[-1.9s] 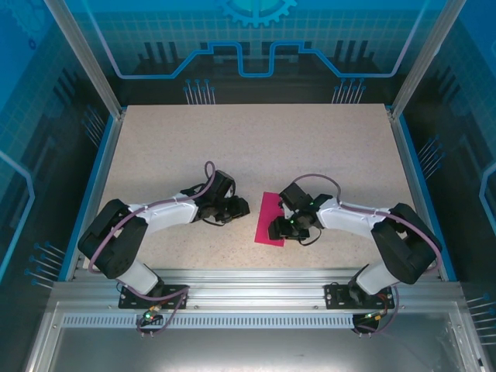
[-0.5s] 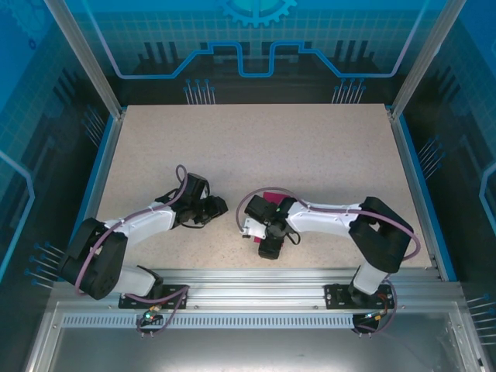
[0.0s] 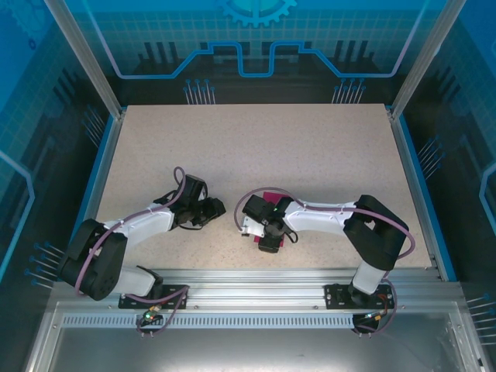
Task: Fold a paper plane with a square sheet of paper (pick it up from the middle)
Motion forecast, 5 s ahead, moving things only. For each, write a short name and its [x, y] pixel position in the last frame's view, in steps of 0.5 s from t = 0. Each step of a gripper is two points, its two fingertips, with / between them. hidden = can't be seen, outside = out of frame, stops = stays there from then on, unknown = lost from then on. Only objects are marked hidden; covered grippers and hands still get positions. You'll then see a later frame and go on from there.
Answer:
robot's left gripper: [215, 216]/[223, 211] [215, 216]/[222, 211] [223, 219]/[232, 213] [245, 223]/[254, 215] [253, 223]/[260, 217] [255, 222]/[261, 217] [241, 211]/[249, 204] [240, 213]/[253, 200] [246, 209]/[260, 194] [258, 209]/[266, 201] [262, 208]/[269, 201]
robot's right gripper: [268, 246]/[270, 232] [268, 241]/[270, 235] [268, 238]/[269, 233] [268, 240]/[270, 234] [270, 241]/[272, 236] [271, 239]/[271, 238] [268, 228]/[268, 228] [264, 216]/[264, 216] [265, 219]/[265, 219] [265, 221]/[265, 221] [264, 228]/[268, 222]

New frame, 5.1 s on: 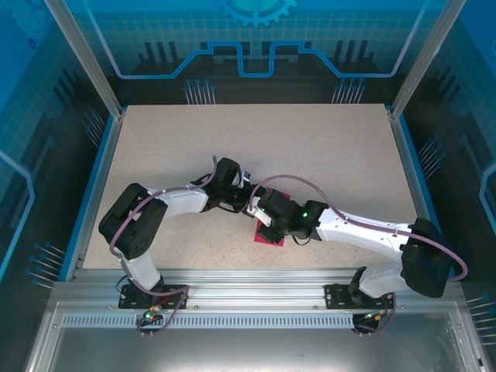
robot's left gripper: [263, 207]/[269, 200] [264, 208]/[271, 201] [240, 203]/[250, 193] [228, 205]/[238, 194] stops
robot's right gripper: [262, 231]/[268, 222] [266, 239]/[276, 230] [257, 248]/[265, 235] [256, 246]/[262, 235] [259, 240]/[265, 230] [255, 247]/[262, 235] [261, 237]/[267, 228] [268, 228]/[276, 220] [265, 225]/[277, 218] [268, 226]/[280, 220] [271, 230]/[275, 228]

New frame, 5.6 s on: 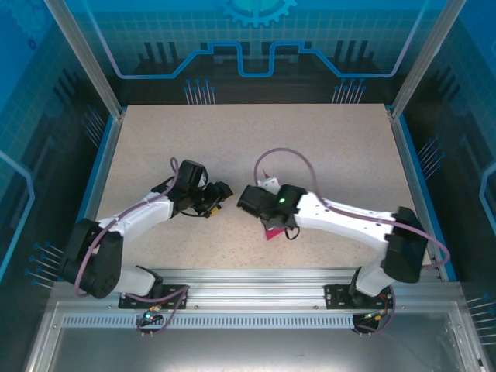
pink folded paper: [274, 207] [248, 189] [245, 206] [246, 213] [247, 215] [247, 215] [247, 215] [249, 213] stops
robot's left gripper: [220, 207]/[231, 196] [200, 206]/[213, 194] [196, 207]/[209, 197] [219, 207]/[227, 201] [234, 219]/[237, 216] [235, 218]/[238, 216] [235, 218]/[238, 216] [227, 214]/[233, 210] [227, 216]/[238, 207] [238, 215]/[243, 211] [241, 213]/[242, 212]
robot's right gripper: [280, 211]/[280, 211] [264, 188]/[264, 188] [253, 211]/[253, 211] [258, 218]/[258, 218] [250, 230]/[254, 229] [245, 235]/[251, 231] [250, 230]/[250, 230] [251, 230]/[251, 230] [243, 229]/[243, 229] [246, 229]/[246, 229] [250, 229]/[253, 227]

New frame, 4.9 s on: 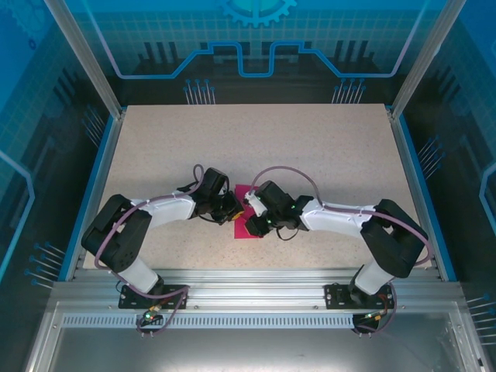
robot's right gripper: [248, 228]/[251, 225] [251, 229]/[254, 227] [252, 227]/[252, 227] [255, 228]/[255, 228] [254, 223]/[254, 223] [258, 220]/[258, 219] stops

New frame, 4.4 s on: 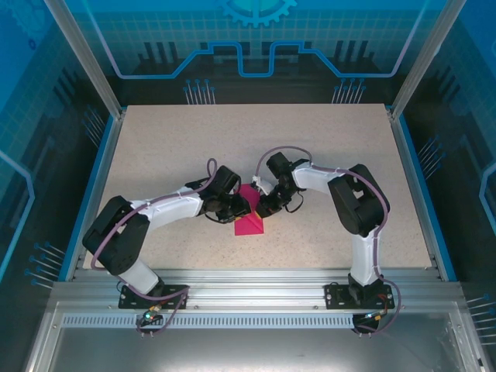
robot's right gripper: [258, 217]/[259, 216] [258, 217]/[259, 217] [258, 218]/[259, 217] [258, 218]/[259, 218] [258, 216]/[260, 215] [264, 213]/[267, 212] [256, 225]/[257, 224] [258, 226]/[260, 226] [263, 230]/[265, 230] [266, 230]/[267, 230] [259, 225]/[261, 225]

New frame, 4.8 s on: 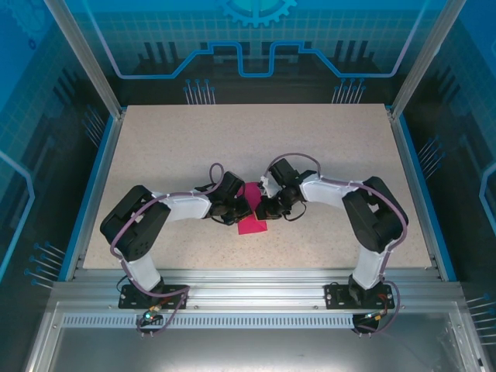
robot's left gripper: [247, 216]/[249, 214] [247, 215]/[249, 214] [244, 213]/[246, 211] [235, 207]/[238, 205] [230, 201]/[234, 199] [248, 211]/[250, 209] stops
robot's right gripper: [257, 219]/[258, 219] [261, 225]/[262, 226] [261, 226]/[262, 226] [261, 226]/[262, 226] [262, 226]/[262, 226] [262, 226]/[263, 226] [258, 226]/[260, 226] [253, 223]/[254, 223] [257, 227]/[258, 227] [264, 231]/[266, 232] [272, 232]/[274, 233]

